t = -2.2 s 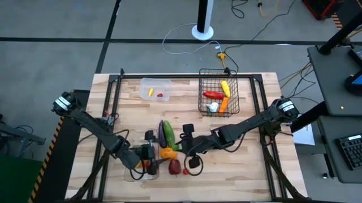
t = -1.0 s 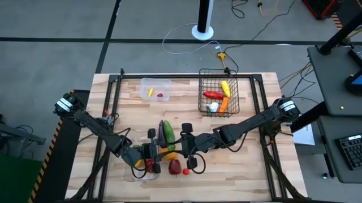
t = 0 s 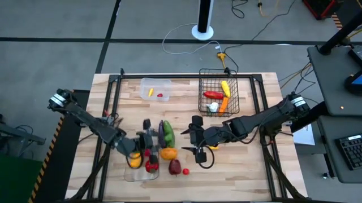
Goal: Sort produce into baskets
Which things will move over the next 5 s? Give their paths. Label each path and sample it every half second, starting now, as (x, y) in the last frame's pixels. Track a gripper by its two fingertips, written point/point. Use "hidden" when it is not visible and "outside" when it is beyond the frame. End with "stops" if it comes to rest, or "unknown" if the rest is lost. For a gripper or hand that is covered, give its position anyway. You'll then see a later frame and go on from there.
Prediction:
small green broccoli: (168, 138) hidden hidden (157, 92) stops
robot's left gripper: (170, 136)/(171, 140) (156, 98)/(157, 101) (148, 86)/(149, 88) (149, 83)/(152, 87) (154, 94)/(156, 99) (160, 122)/(161, 129) (155, 135)/(156, 143) stops
robot's right gripper: (182, 147)/(181, 135) (184, 146)/(184, 134) (184, 146)/(184, 134) (186, 147)/(186, 134) (192, 145)/(194, 134) (210, 149)/(210, 139) (208, 147)/(207, 139) (201, 158)/(200, 149) (191, 163)/(189, 152) (188, 175)/(186, 165) (187, 178)/(185, 169)

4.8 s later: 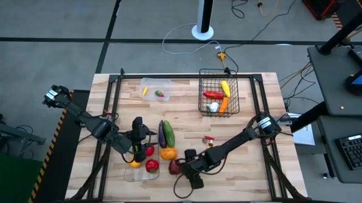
small red cherry tomato: hidden hidden (181, 156) (173, 152) (169, 152) (169, 152) (169, 150) (161, 147) (151, 143) (141, 139) (140, 141)
robot's left gripper: (157, 135)/(158, 143) (157, 134)/(158, 142) (160, 140)/(160, 148) (168, 151)/(168, 160) (169, 146)/(169, 157) (170, 149)/(170, 155) (170, 149)/(170, 153) (169, 147)/(169, 152) (155, 141)/(155, 145) (141, 138)/(142, 141) (139, 138)/(141, 144)
robot's right gripper: (186, 178)/(185, 169) (186, 176)/(185, 170) (186, 164)/(185, 159) (172, 154)/(171, 149) (169, 155)/(168, 150) (169, 155)/(168, 148) (169, 155)/(168, 145) (172, 151)/(171, 139) (178, 146)/(178, 134) (177, 143)/(177, 131) (177, 140)/(179, 127)

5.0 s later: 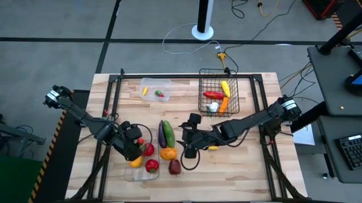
small red cherry tomato: (140, 141) (151, 139) (151, 137) (146, 139) stops
green cucumber: (169, 134) (169, 134) (169, 134) (169, 134) (169, 134) (170, 134) (173, 133) (176, 131) (180, 124) (197, 101) (218, 89)
robot's left gripper: (139, 138)/(141, 144) (138, 139)/(141, 146) (144, 132)/(146, 140) (145, 128)/(146, 136) (145, 125)/(147, 134) (145, 125)/(147, 134) (145, 125)/(147, 134) (145, 125)/(147, 134) (145, 126)/(147, 134) (144, 131)/(146, 139) (144, 135)/(146, 143)
robot's right gripper: (177, 140)/(179, 127) (176, 138)/(179, 126) (173, 131)/(179, 122) (169, 130)/(175, 122) (165, 134)/(173, 126) (166, 134)/(173, 127) (168, 134)/(175, 127) (171, 133)/(176, 128) (179, 124)/(183, 119) (196, 102)/(202, 96) (215, 86)/(221, 83)

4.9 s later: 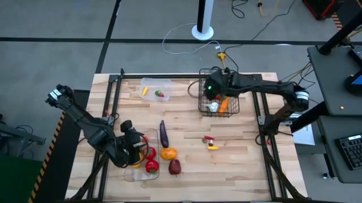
small white and brown mushroom: (211, 143) (211, 143) (211, 143) (211, 143) hidden hidden hidden hidden hidden hidden (177, 157)
robot's left gripper: (144, 135)/(146, 143) (144, 135)/(146, 143) (145, 133)/(147, 141) (145, 134)/(148, 142) (150, 138)/(152, 147) (151, 138)/(152, 146) (151, 138)/(152, 146) (151, 138)/(152, 146) (151, 138)/(152, 146) (153, 141)/(154, 150) (163, 152)/(161, 161)
robot's right gripper: (215, 86)/(221, 82) (216, 90)/(222, 88) (215, 90)/(223, 87) (212, 91)/(220, 87) (200, 115)/(205, 109) (206, 146)/(211, 141) (211, 146)/(217, 141) (209, 145)/(215, 141) (208, 145)/(213, 142) (209, 146)/(211, 145) (182, 156)/(182, 154)

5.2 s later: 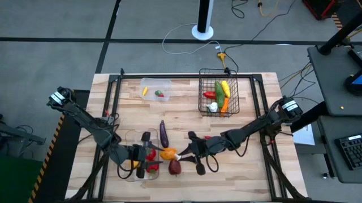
small white and brown mushroom: (177, 157) (175, 157) (174, 157) (170, 146) (165, 129) (160, 112) hidden hidden hidden hidden hidden
robot's left gripper: (165, 152)/(163, 161) (169, 150)/(167, 160) (173, 153)/(171, 163) (174, 158)/(174, 159) (173, 157)/(173, 157) (161, 114)/(161, 114) (148, 87)/(148, 87) (148, 91)/(148, 91) (150, 89)/(150, 90) (148, 88)/(150, 92) (152, 101)/(153, 104)
robot's right gripper: (178, 159)/(178, 157) (175, 159)/(174, 156) (174, 159)/(174, 156) (174, 160)/(174, 157) (176, 157)/(175, 150) (179, 139)/(182, 130) (180, 139)/(182, 131) (180, 140)/(182, 130) (180, 141)/(182, 131) stops

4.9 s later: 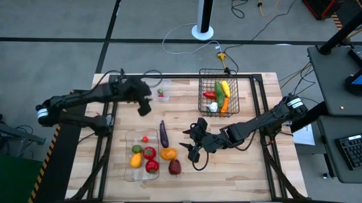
dark red apple: (175, 167) (175, 167) (175, 167) (175, 167) (175, 167) (172, 168) (169, 169) stops
robot's left gripper: (150, 95)/(151, 98) (155, 125)/(155, 130) (156, 147)/(156, 152) (160, 148)/(159, 153) (161, 148)/(161, 153) (162, 148)/(161, 153) (162, 148)/(162, 153) (159, 156)/(158, 161) (164, 162)/(162, 168) (165, 166)/(162, 175) (154, 177)/(152, 187)
robot's right gripper: (180, 143)/(183, 133) (185, 149)/(187, 139) (190, 155)/(190, 145) (184, 167)/(184, 154) (178, 175)/(179, 160) (177, 174)/(178, 159) (176, 175)/(176, 161) (182, 173)/(182, 159) (195, 176)/(197, 161) (189, 182)/(189, 166) (178, 177)/(173, 165)

